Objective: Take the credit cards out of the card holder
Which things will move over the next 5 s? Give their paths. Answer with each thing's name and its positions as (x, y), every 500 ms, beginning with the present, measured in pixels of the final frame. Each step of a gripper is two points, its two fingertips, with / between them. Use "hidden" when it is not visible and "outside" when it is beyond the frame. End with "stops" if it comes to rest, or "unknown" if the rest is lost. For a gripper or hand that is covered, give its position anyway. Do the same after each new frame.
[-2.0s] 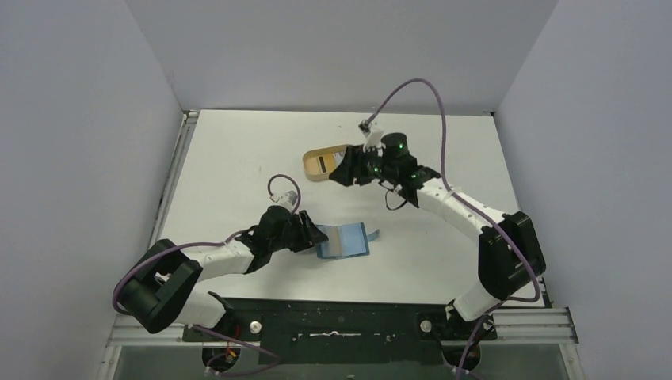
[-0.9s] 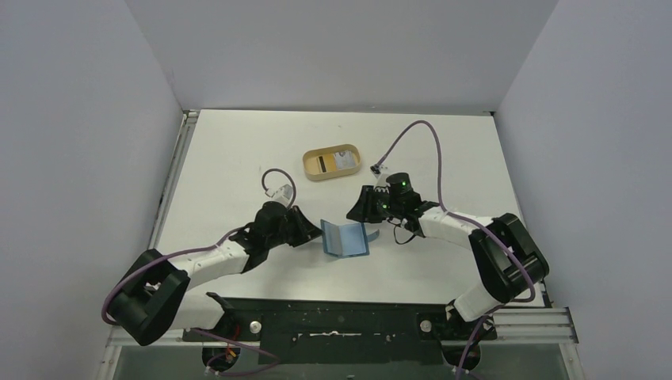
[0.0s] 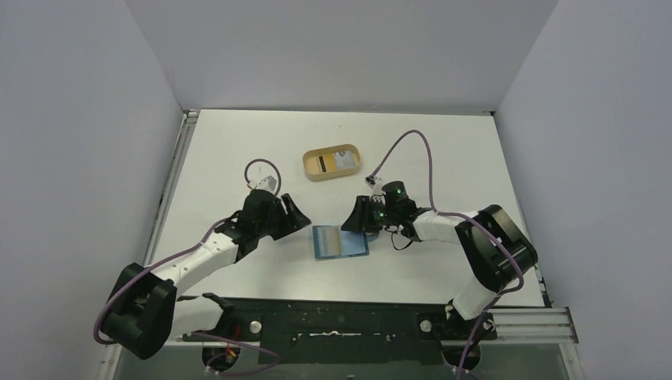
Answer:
robot's left gripper: (297, 227)/(309, 221) (310, 238)/(320, 232) (318, 242)/(322, 239) (316, 238)/(318, 237) stops
robot's right gripper: (342, 229)/(348, 229) (341, 232)/(348, 232) (340, 233)/(347, 233) (339, 233)/(345, 234) (337, 234)/(344, 234) (319, 233)/(327, 229) (325, 238)/(333, 234) (350, 235)/(359, 231) (358, 228)/(368, 223) (321, 233)/(329, 227) (316, 238)/(325, 232)

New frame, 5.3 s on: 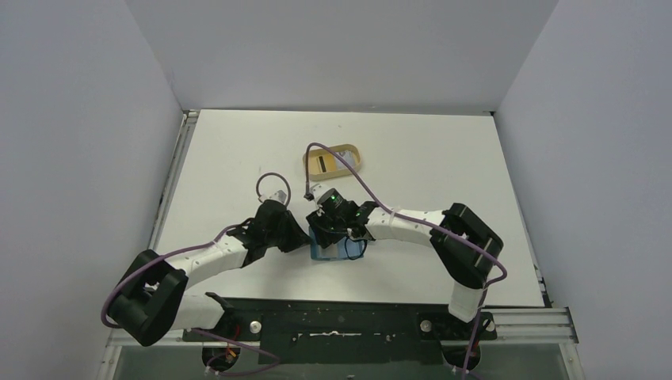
robot's right gripper: (319, 240)/(327, 234) (329, 239)/(338, 233) (348, 235)/(357, 229) (365, 210)/(378, 205) (316, 229)/(324, 225) (328, 246)/(337, 245) (330, 243)/(340, 242) (322, 243)/(331, 242) (319, 242)/(326, 243) (314, 241)/(320, 242) (306, 241)/(312, 241)

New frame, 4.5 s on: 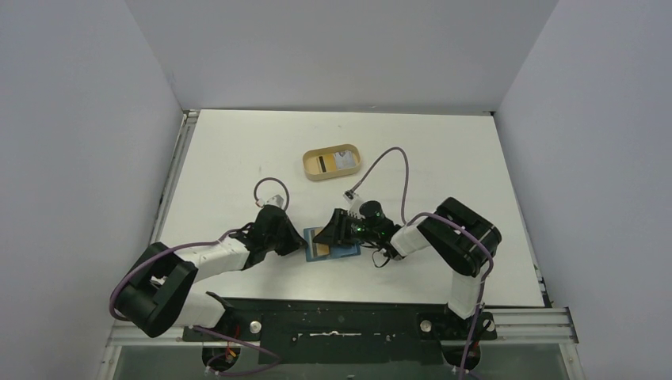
gold card with black stripe: (321, 242) (321, 242) (322, 242) (325, 242) (327, 242) (338, 238) (343, 200) (334, 157) (329, 150) (329, 158) (327, 161)
robot's right gripper: (313, 241)/(319, 242) (306, 241)/(312, 241) (316, 242)/(321, 243) (324, 244)/(328, 245) (331, 245)/(332, 245) (339, 242)/(339, 242) (354, 214)/(354, 214) (336, 155)/(336, 155) (331, 148)/(331, 148) (330, 163)/(330, 163) (327, 162)/(327, 162)

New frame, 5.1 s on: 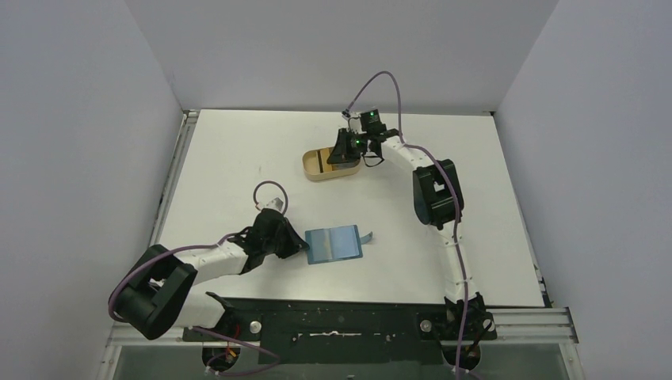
robot's right gripper: (327, 161)/(327, 161) (323, 150)/(331, 150) (327, 135)/(345, 136) (339, 136)/(360, 135) (314, 210)/(335, 202) (302, 225)/(323, 215) (304, 230)/(325, 220) (302, 235)/(322, 225) (300, 238)/(321, 226) (315, 244)/(336, 230) (339, 233)/(364, 220)

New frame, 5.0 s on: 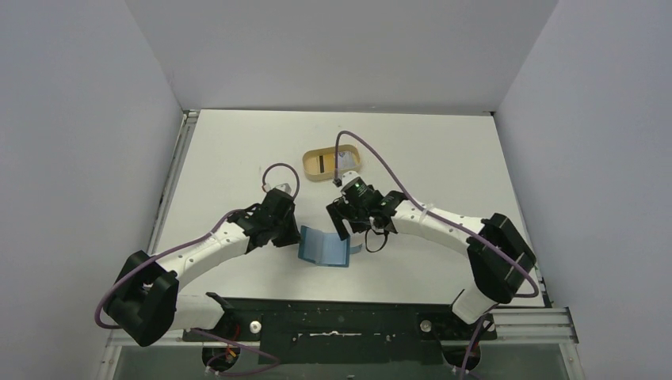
robot's right gripper: (341, 231)/(365, 218) (343, 227)/(367, 214) (304, 244)/(326, 227) (303, 243)/(325, 227) (300, 238)/(323, 223) (300, 237)/(323, 225) (300, 239)/(323, 228) (313, 244)/(336, 230) (330, 238)/(354, 223) (342, 234)/(366, 219) (318, 258)/(337, 236)

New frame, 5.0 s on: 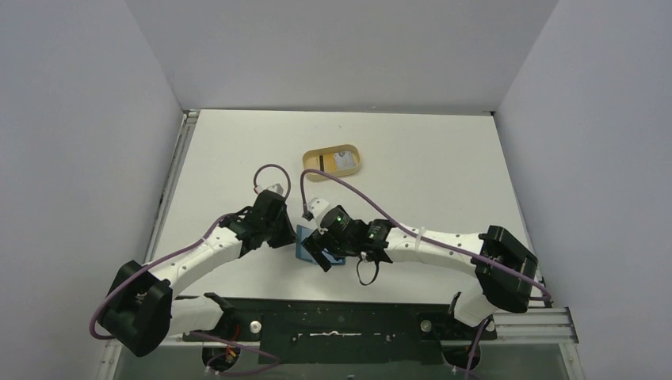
robot's right gripper: (318, 257)/(338, 235) (312, 265)/(329, 241) (308, 260)/(325, 236) (309, 254)/(326, 230) (308, 257)/(325, 233) (307, 259)/(324, 234) (312, 251)/(330, 227) (323, 253)/(344, 231) (328, 251)/(349, 231) (321, 227)/(346, 210) (311, 215)/(332, 206)

